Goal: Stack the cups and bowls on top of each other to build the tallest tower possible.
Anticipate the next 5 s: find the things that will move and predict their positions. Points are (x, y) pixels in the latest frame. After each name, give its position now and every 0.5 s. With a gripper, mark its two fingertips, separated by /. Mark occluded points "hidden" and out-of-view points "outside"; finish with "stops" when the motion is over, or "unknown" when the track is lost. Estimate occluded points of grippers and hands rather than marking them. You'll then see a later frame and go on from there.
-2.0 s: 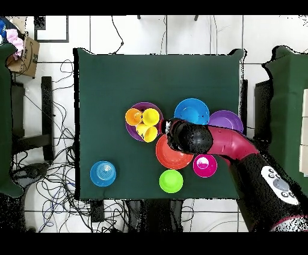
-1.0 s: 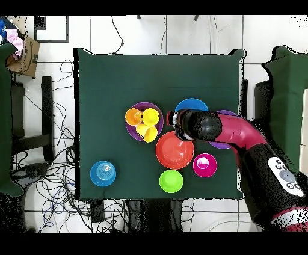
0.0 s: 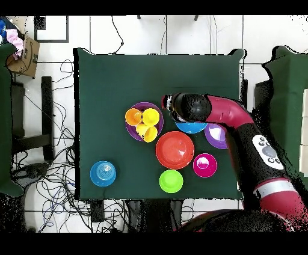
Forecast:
gripper: (167, 99)/(176, 100) (167, 99)/(176, 99) (171, 99)/(180, 100) (174, 101)/(184, 101) (177, 100)/(186, 100) (177, 105)/(186, 105) (175, 112)/(184, 112) (171, 117)/(179, 118) stops

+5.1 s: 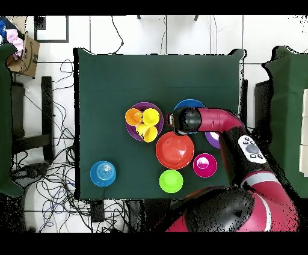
large blue bowl: (190, 116) (200, 111) (203, 111) (200, 115) (185, 115) (160, 114) (148, 118) (149, 119) (155, 120) (159, 121) (161, 121)
violet bowl: (224, 129) (228, 131) (229, 131) stops
gripper: (175, 117)/(181, 117) (184, 110)/(185, 110) (188, 112)/(189, 112) (183, 116)/(183, 116) (164, 114)/(164, 114) (135, 116)/(135, 116) (128, 120)/(128, 120) (132, 119)/(132, 119) (139, 120)/(139, 120) (142, 121)/(142, 121) (145, 118)/(145, 118)

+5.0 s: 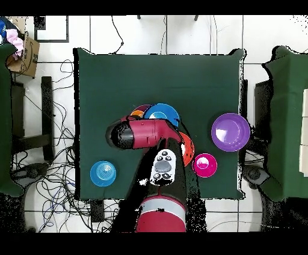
large blue bowl: (161, 121) (160, 119) (160, 119) (160, 119) (160, 118) (160, 116) (159, 114) (158, 113) (158, 113) (155, 112) (147, 109)
gripper: (145, 119)/(145, 119) (145, 117)/(145, 117) (145, 117)/(145, 117) (144, 116)/(144, 116) (144, 115)/(144, 115) (144, 112)/(144, 112) (144, 111)/(144, 111) (143, 109)/(143, 109) (143, 109)/(143, 109) (141, 109)/(143, 110) (132, 106)/(139, 109)

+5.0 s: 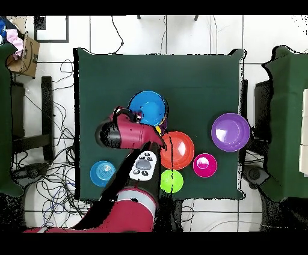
large blue bowl: (147, 109) (147, 108) (147, 109) (152, 112) (159, 117) (162, 118) (162, 118) (162, 119) (163, 120) stops
gripper: (132, 107)/(140, 110) (132, 105)/(138, 107) (132, 105)/(138, 107) (134, 106)/(140, 108) (142, 111)/(146, 113) (147, 111)/(150, 113) (147, 111)/(150, 113) (147, 112)/(150, 113) (148, 116)/(149, 117) (148, 119)/(149, 120) (148, 120)/(148, 120)

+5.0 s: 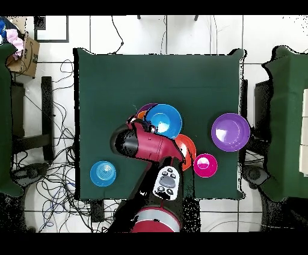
large blue bowl: (164, 122) (163, 121) (158, 121) (157, 120) (156, 119) (156, 119) (156, 120) stops
gripper: (148, 120)/(148, 120) (147, 120)/(149, 121) (142, 121)/(150, 126) (141, 122)/(150, 126) (141, 122)/(150, 126) (141, 123)/(149, 128) (141, 127)/(150, 131) (140, 127)/(148, 132) (140, 128)/(148, 132) (140, 129)/(149, 134) (138, 130)/(147, 135)

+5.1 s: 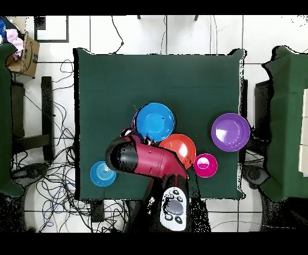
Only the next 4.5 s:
large blue bowl: (155, 122) (152, 121) (148, 120) (142, 119) stops
gripper: (138, 131)/(147, 135) (135, 132)/(145, 135) (131, 132)/(141, 135) (127, 132)/(137, 135) (130, 131)/(139, 134) (136, 130)/(146, 133) (140, 131)/(150, 135) (143, 132)/(153, 136) (146, 121)/(156, 125) (148, 109)/(159, 113)

